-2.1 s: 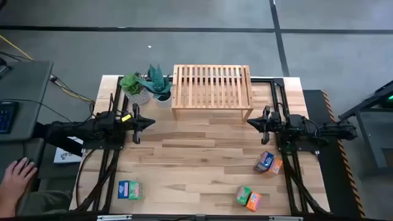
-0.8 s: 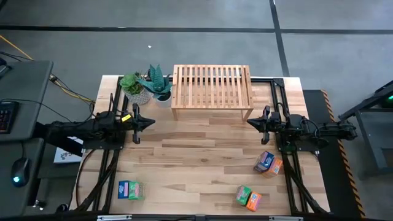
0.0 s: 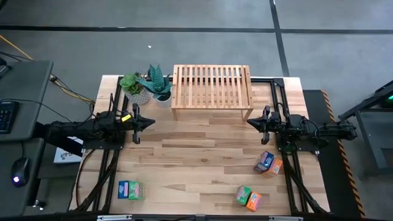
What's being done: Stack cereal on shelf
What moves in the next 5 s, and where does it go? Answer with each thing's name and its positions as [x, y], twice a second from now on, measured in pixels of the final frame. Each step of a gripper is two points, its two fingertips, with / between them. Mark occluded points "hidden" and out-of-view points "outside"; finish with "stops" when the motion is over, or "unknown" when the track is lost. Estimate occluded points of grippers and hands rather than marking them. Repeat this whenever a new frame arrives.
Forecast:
robot's left gripper: [155, 121]/[155, 121] [155, 121]/[155, 121] [155, 121]/[155, 121] [155, 121]/[155, 121] [155, 121]/[155, 121] [155, 121]/[155, 121] [155, 121]/[155, 121] [155, 121]/[155, 121] [155, 121]/[155, 121] [153, 120]/[153, 121] [165, 143]/[159, 153]

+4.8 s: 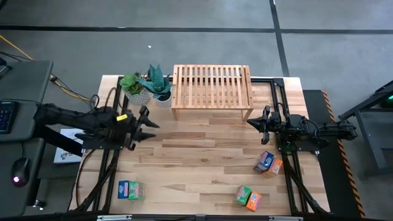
green cereal box: [136, 190] [136, 190] [136, 190] [136, 190] [138, 188] [141, 179] [145, 169] [147, 161] stops
robot's left gripper: [160, 129]/[157, 137] [156, 165]/[151, 174] [134, 189]/[134, 189] [132, 193]/[132, 193] [136, 189]/[136, 189] [139, 179]/[139, 179] [143, 170]/[143, 170] [146, 161]/[146, 161] [145, 165]/[145, 165] [140, 162]/[141, 167] [142, 147]/[150, 157]

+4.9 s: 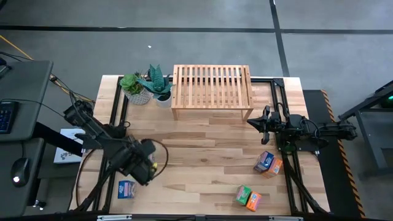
green cereal box: [147, 161] [147, 161] [147, 161] [147, 161] [147, 161] [147, 161] [147, 161] [147, 161] [148, 161] [148, 161] [159, 132]
robot's left gripper: [142, 148]/[148, 159] [138, 152]/[147, 159] [139, 151]/[148, 159] [138, 149]/[149, 158] [143, 155]/[154, 162] [138, 156]/[150, 161] [142, 156]/[153, 161] [143, 157]/[154, 162] [144, 157]/[155, 162] [145, 158]/[153, 162] [149, 151]/[155, 155]

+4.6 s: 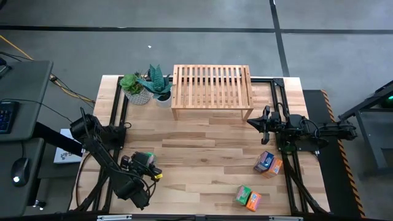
green cereal box: [149, 161] [162, 124] [175, 88] [182, 66] [180, 68] [178, 69] [178, 68] [177, 67] [179, 68] [182, 69] [183, 69]
robot's left gripper: [145, 158]/[153, 161] [152, 146]/[158, 149] [176, 93]/[182, 98] [175, 57]/[182, 59] [177, 58]/[183, 59] [173, 63]/[179, 65] [172, 63]/[178, 65] [171, 63]/[178, 63] [175, 65]/[181, 65] [178, 65]/[184, 66] [180, 65]/[186, 67]

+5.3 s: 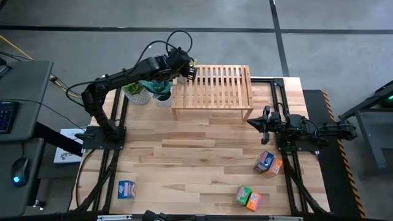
robot's left gripper: [180, 65]/[187, 68] [179, 66]/[189, 70] [177, 63]/[188, 67] [173, 54]/[184, 57] [177, 57]/[187, 63] stops

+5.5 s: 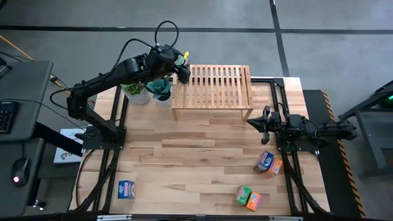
robot's left gripper: [178, 58]/[188, 65] [178, 58]/[188, 65] [178, 58]/[188, 65] [177, 57]/[187, 64] [175, 59]/[185, 67] [179, 76]/[185, 85] [183, 83]/[184, 83] [189, 79]/[189, 79] [185, 81]/[185, 81] [181, 77]/[181, 77] [182, 76]/[182, 76]

